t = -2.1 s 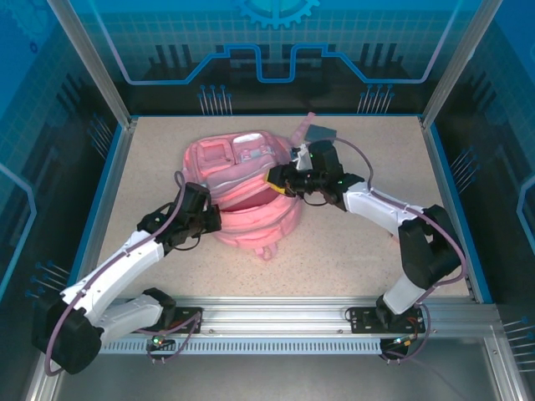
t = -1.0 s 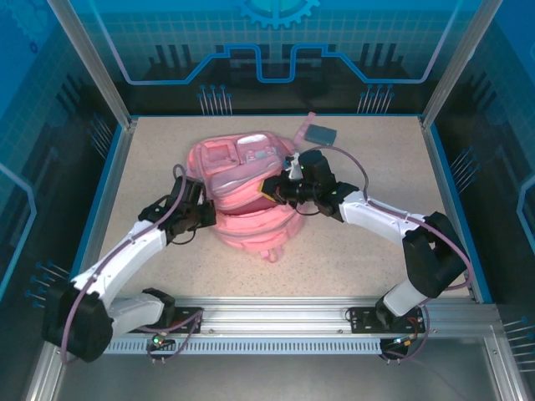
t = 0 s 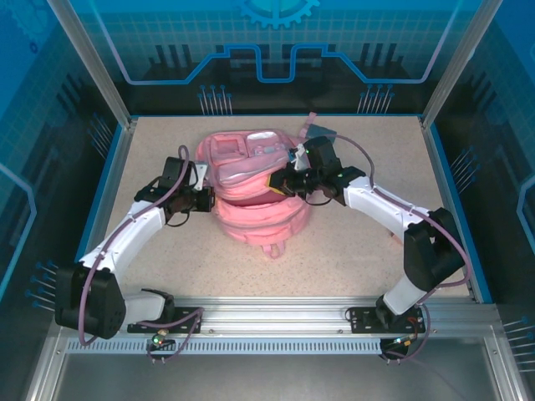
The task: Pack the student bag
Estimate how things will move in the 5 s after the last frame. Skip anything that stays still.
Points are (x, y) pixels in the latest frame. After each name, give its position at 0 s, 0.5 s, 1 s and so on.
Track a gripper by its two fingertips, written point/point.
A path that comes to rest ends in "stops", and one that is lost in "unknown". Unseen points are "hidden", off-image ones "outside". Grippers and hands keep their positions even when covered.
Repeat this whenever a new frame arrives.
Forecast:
pink pencil sharpener: (406, 233) (406, 233) (406, 233) (405, 233) (398, 231) (392, 228) (359, 213) (349, 208) (348, 207) (328, 190) (291, 175)
robot's left gripper: (210, 198)/(211, 198) (178, 195)/(200, 191) (169, 197)/(199, 191) (170, 195)/(200, 189) (171, 196)/(201, 189) (172, 196)/(202, 190) (201, 192)/(230, 193) (238, 195)/(256, 209) (245, 197)/(251, 204) (243, 171)/(244, 172) (243, 154)/(244, 155)
robot's right gripper: (268, 185)/(269, 186) (291, 188)/(314, 194) (378, 184)/(407, 196) (402, 214)/(427, 232) (395, 221)/(420, 239) (391, 222)/(411, 235) (345, 207)/(367, 216) (340, 202)/(362, 211) (339, 202)/(361, 211) (331, 194)/(353, 200) (287, 177)/(308, 170)

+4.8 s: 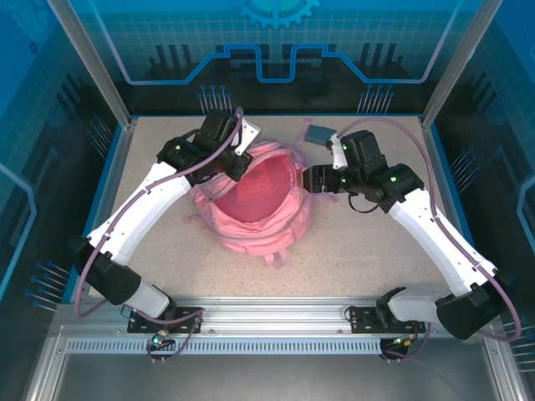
pink pencil sharpener: (313, 178) (274, 176) (262, 184) hidden hidden hidden hidden hidden hidden hidden hidden
robot's left gripper: (242, 157)/(242, 158) (246, 153)/(247, 153) (244, 155)/(245, 155) (250, 157)/(251, 158) (247, 159)/(248, 159) (242, 162)/(243, 162) (242, 168)/(243, 168) (252, 172)/(253, 172) (266, 179)/(278, 178) (202, 192)/(225, 180) (174, 213)/(196, 195)
robot's right gripper: (307, 179)/(330, 177) (263, 182)/(282, 174) (249, 179)/(266, 176) (238, 189)/(254, 190) (222, 187)/(239, 191) (234, 188)/(254, 192) (253, 192)/(270, 196) (291, 189)/(316, 194) (296, 193)/(322, 197) (253, 224)/(276, 221) (236, 235)/(249, 236)

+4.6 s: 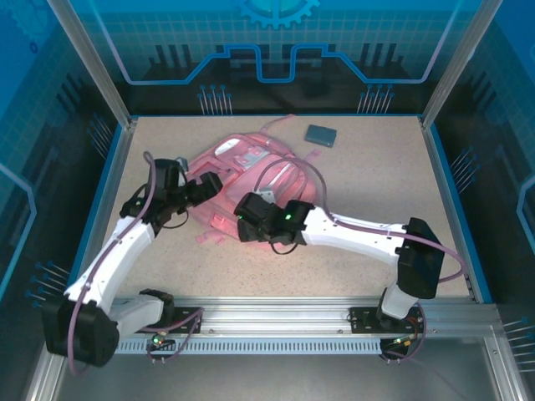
pink backpack: (251, 190) (250, 190) (249, 190) (249, 189) (249, 188) (249, 188) (249, 189) (249, 188) (237, 189) (225, 190) (225, 190)
robot's left gripper: (194, 197)/(217, 183) (174, 213)/(196, 195) (177, 213)/(199, 196) (178, 215)/(199, 198) (179, 216)/(200, 199) (204, 213)/(214, 198) (216, 205)/(218, 203) (214, 202)/(215, 202) (190, 206)/(202, 192) (183, 217)/(196, 204) (190, 220)/(197, 211)
robot's right gripper: (247, 228)/(268, 226) (236, 235)/(246, 236) (238, 229)/(247, 230) (241, 225)/(249, 227) (247, 226)/(248, 226) (239, 228)/(240, 228) (239, 229)/(239, 229) (282, 220)/(283, 220) (247, 224)/(248, 224) (209, 227)/(209, 227) (208, 227)/(208, 227)

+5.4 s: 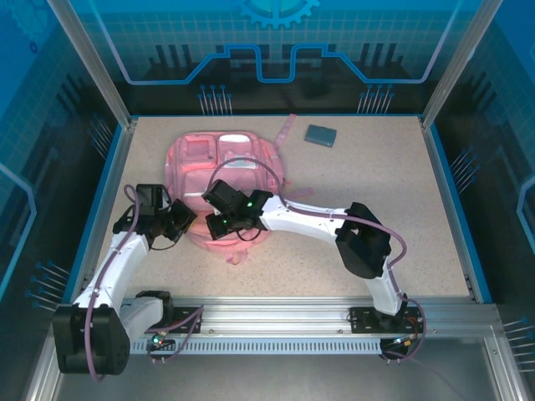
pink backpack: (225, 190) (226, 190) (228, 186) (225, 186) (223, 185) (223, 186) (224, 188) (225, 189) (240, 193) (245, 194) (247, 194)
robot's left gripper: (194, 218)/(194, 218) (194, 216)/(195, 216) (176, 212)/(186, 201) (180, 219)/(190, 205) (189, 218)/(194, 209) (192, 216)/(194, 214) (193, 215)/(194, 214) (194, 215)/(196, 213) (187, 209)/(199, 196) (203, 195)/(218, 186) (228, 179)/(241, 175)
robot's right gripper: (214, 227)/(214, 227) (264, 212)/(265, 212) (235, 233)/(236, 232) (205, 225)/(205, 225) (205, 226)/(205, 226) (233, 225)/(233, 225) (254, 209)/(255, 209) (261, 205)/(262, 205) (289, 200)/(289, 200) (285, 180)/(304, 179) (267, 187)/(285, 187)

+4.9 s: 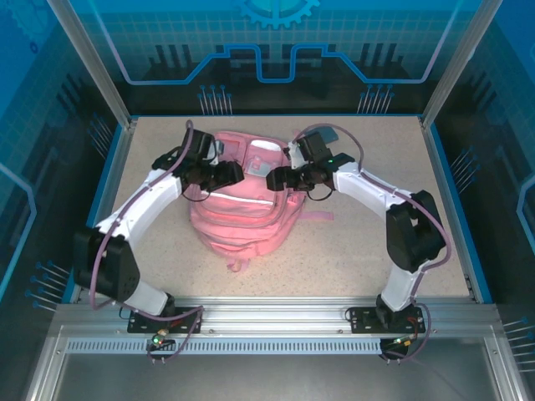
robot's left gripper: (226, 183)/(241, 178) (222, 182)/(235, 178) (220, 183)/(234, 179) (220, 183)/(235, 178) (231, 176)/(241, 173) (230, 171)/(238, 168) (229, 171)/(237, 168) (229, 171)/(237, 168) (230, 172)/(236, 169) (231, 170)/(242, 164) (223, 187)/(240, 181)
robot's right gripper: (269, 185)/(287, 185) (259, 190)/(278, 189) (256, 207)/(273, 202) (263, 220)/(274, 213) (265, 221)/(276, 211) (260, 218)/(276, 207) (260, 227)/(271, 217) (268, 223)/(269, 221) (259, 230)/(259, 230) (263, 231)/(274, 222) (287, 198)/(312, 199)

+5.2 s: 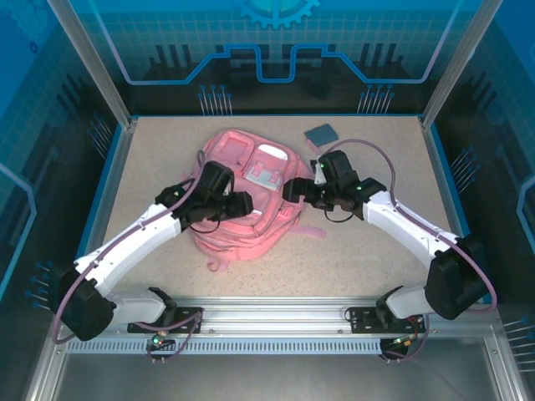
pink backpack: (242, 194) (242, 194) (242, 194) (242, 194) (244, 195) (247, 195) (256, 199) (272, 204) stops
robot's left gripper: (231, 209)/(248, 206) (248, 230)/(261, 228) (250, 232)/(257, 230) (252, 230)/(252, 230) (266, 225)/(266, 225) (254, 226)/(254, 226) (254, 224)/(254, 225) (289, 228)/(289, 229) (285, 229)/(285, 229) (254, 226)/(254, 226) (242, 217)/(242, 217)
robot's right gripper: (286, 193)/(309, 199) (280, 193)/(301, 202) (280, 193)/(301, 202) (276, 195)/(297, 205) (267, 202)/(277, 210) (276, 205)/(277, 206) (292, 194)/(306, 203) (305, 206)/(316, 216) (311, 211)/(311, 211) (313, 207)/(313, 207) (313, 205)/(313, 206)

